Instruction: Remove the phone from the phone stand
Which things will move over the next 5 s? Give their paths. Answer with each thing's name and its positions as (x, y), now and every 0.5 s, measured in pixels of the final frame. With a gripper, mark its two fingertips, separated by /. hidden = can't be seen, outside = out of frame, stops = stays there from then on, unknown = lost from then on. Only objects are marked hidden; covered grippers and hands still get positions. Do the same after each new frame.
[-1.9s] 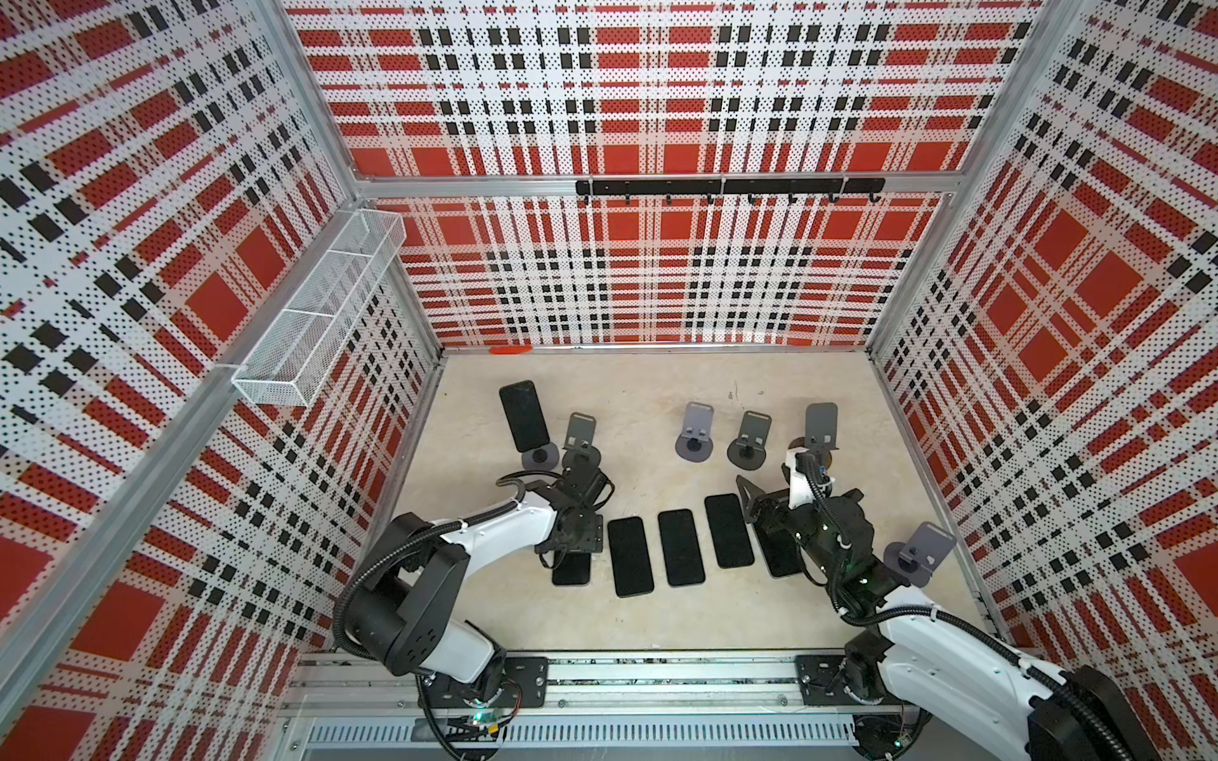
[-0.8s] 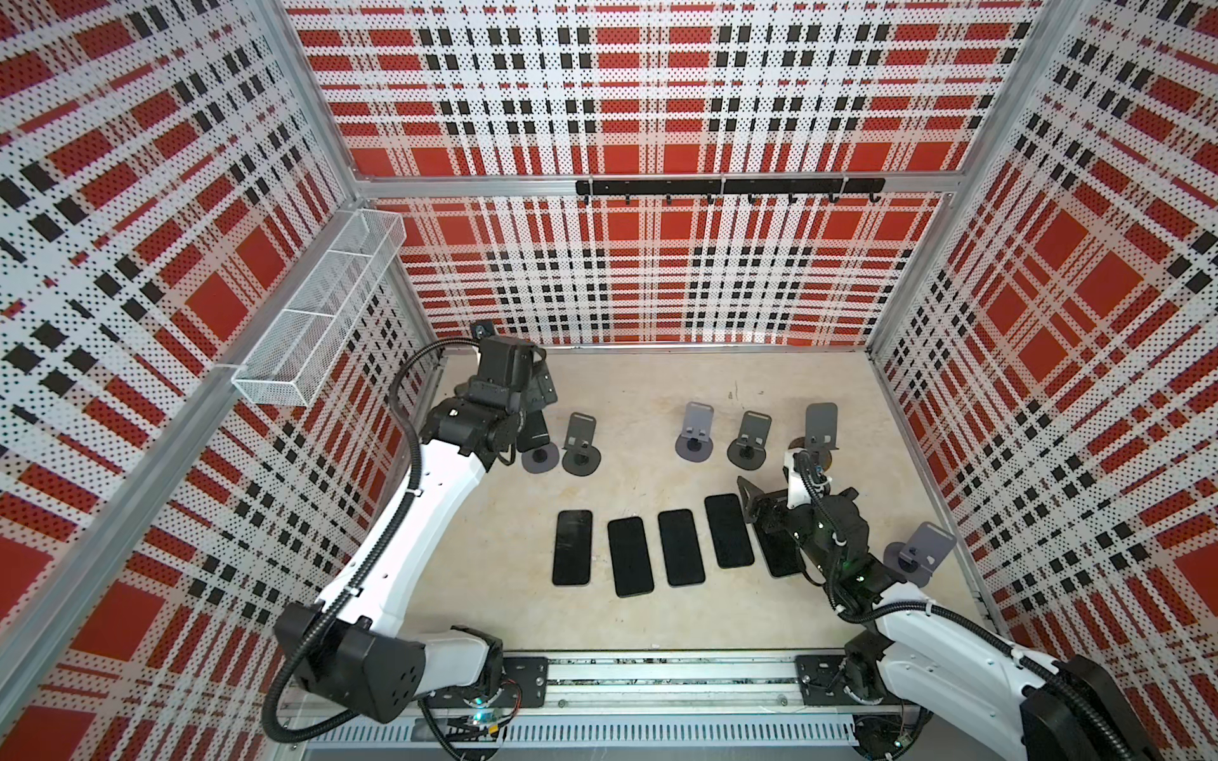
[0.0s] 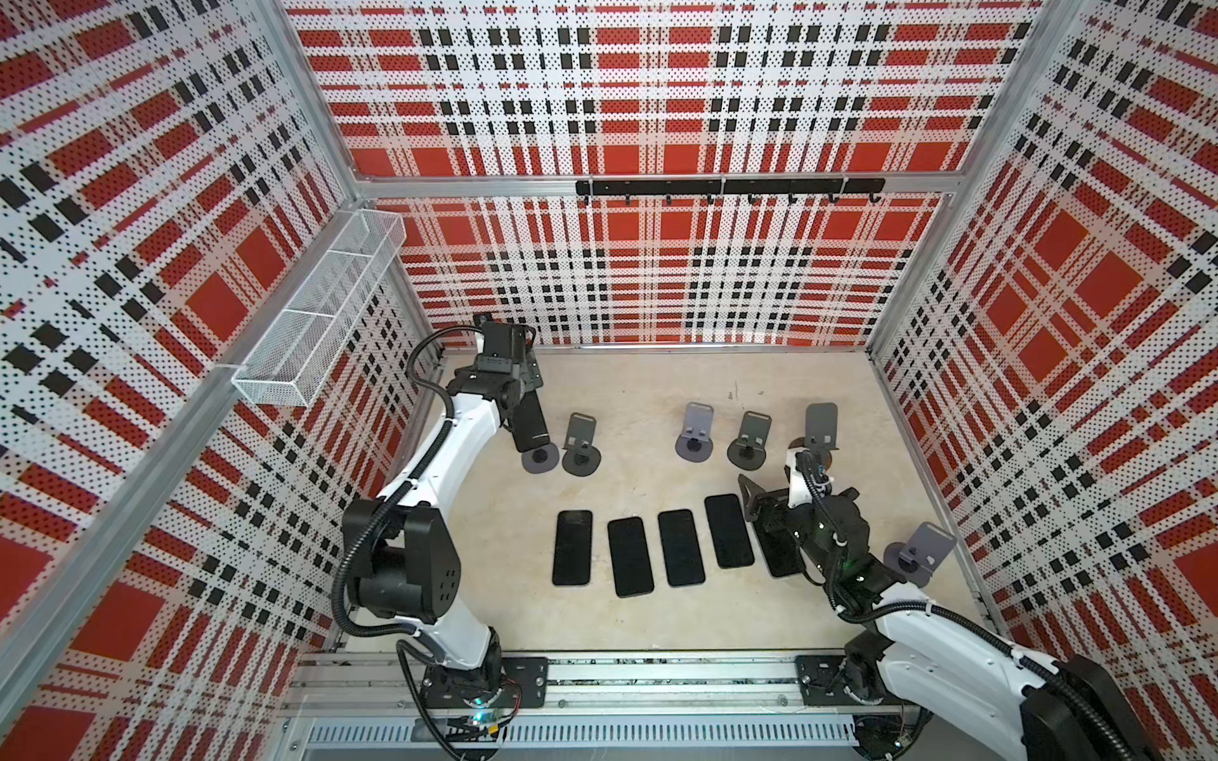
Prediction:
black phone: (523, 415) (523, 415) (523, 415) (523, 415) (524, 415) (527, 414) (533, 411) (547, 410) (584, 432) (622, 454) (647, 468)
robot's left gripper: (475, 380)/(523, 367) (487, 377)/(534, 367) (492, 384)/(536, 376) (497, 405)/(536, 397) (502, 404)/(537, 396) (505, 404)/(539, 396) (508, 397)/(543, 388) (532, 393)/(568, 387) (609, 412)/(644, 415) (640, 443)/(673, 449) (636, 443)/(668, 448)

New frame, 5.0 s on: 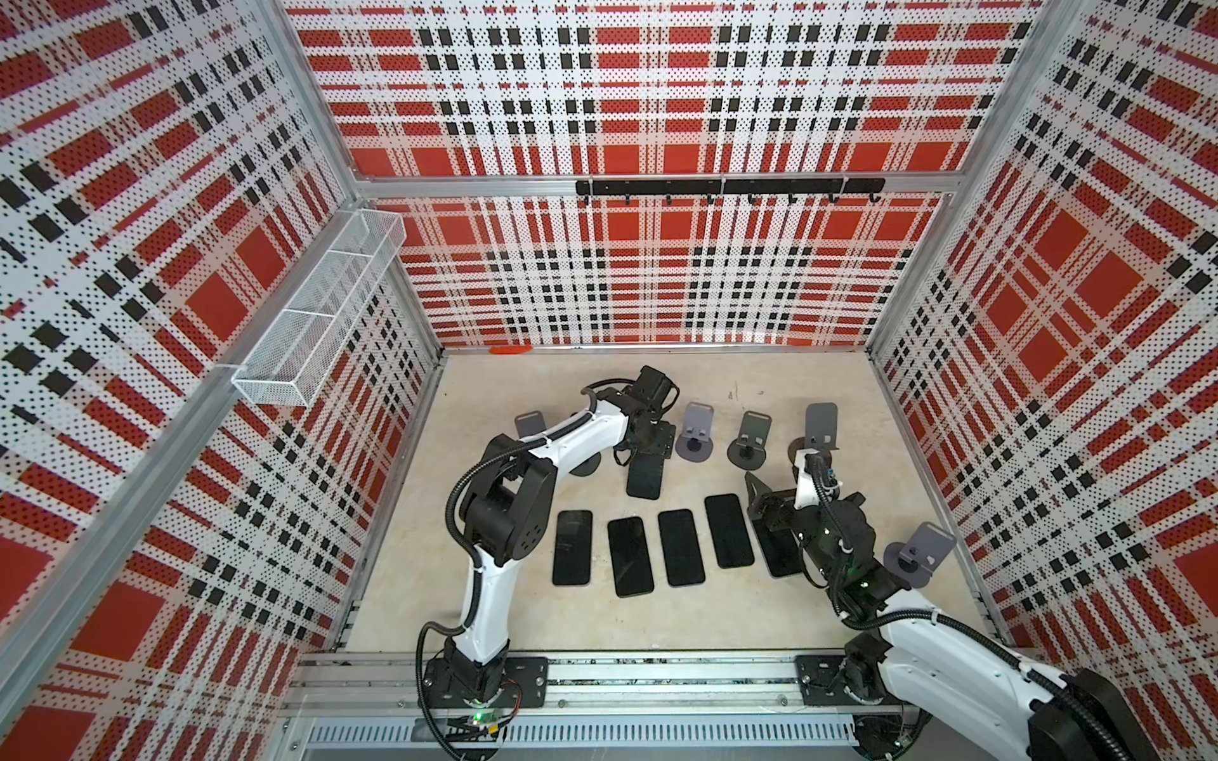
robot's left gripper: (636, 443)/(668, 448) (633, 447)/(665, 449) (628, 453)/(659, 455) (625, 453)/(656, 455) (624, 453)/(655, 455) (623, 452)/(656, 455) (623, 452)/(656, 455) (623, 452)/(657, 455) (624, 443)/(659, 446) (629, 382)/(671, 385) (640, 410)/(692, 424)

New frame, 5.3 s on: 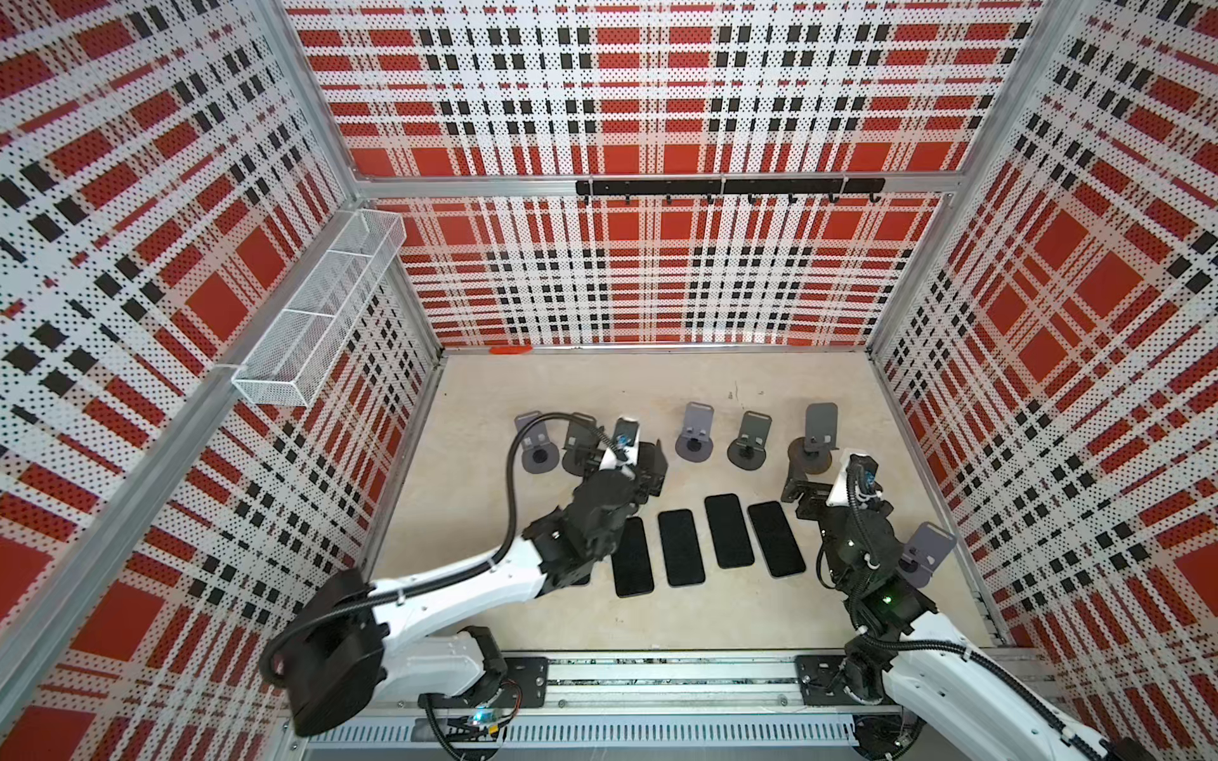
robot's left gripper: (604, 429)/(658, 442) (465, 471)/(518, 452) (451, 470)/(503, 456) (463, 452)/(511, 442) stops
robot's right gripper: (793, 456)/(846, 463) (817, 461)/(872, 470) (794, 461)/(842, 459) (803, 446)/(852, 451) (813, 437)/(862, 447) (813, 439)/(862, 448) (810, 440)/(859, 448) (791, 444)/(836, 441) (802, 442)/(848, 445) (816, 441)/(865, 453) (821, 439)/(870, 452)

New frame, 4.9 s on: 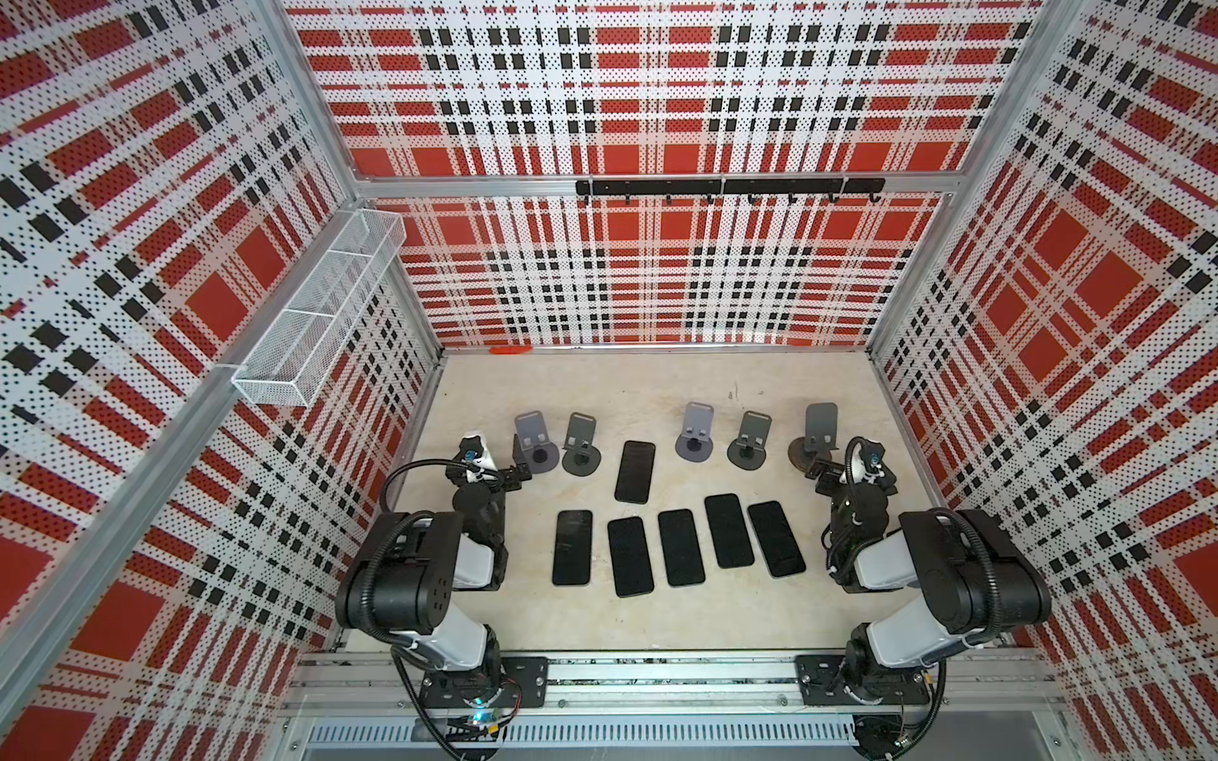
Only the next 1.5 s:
robot's right gripper: (823, 443)/(872, 457) (814, 424)/(866, 429) (807, 442)/(856, 447) (805, 439)/(853, 445)

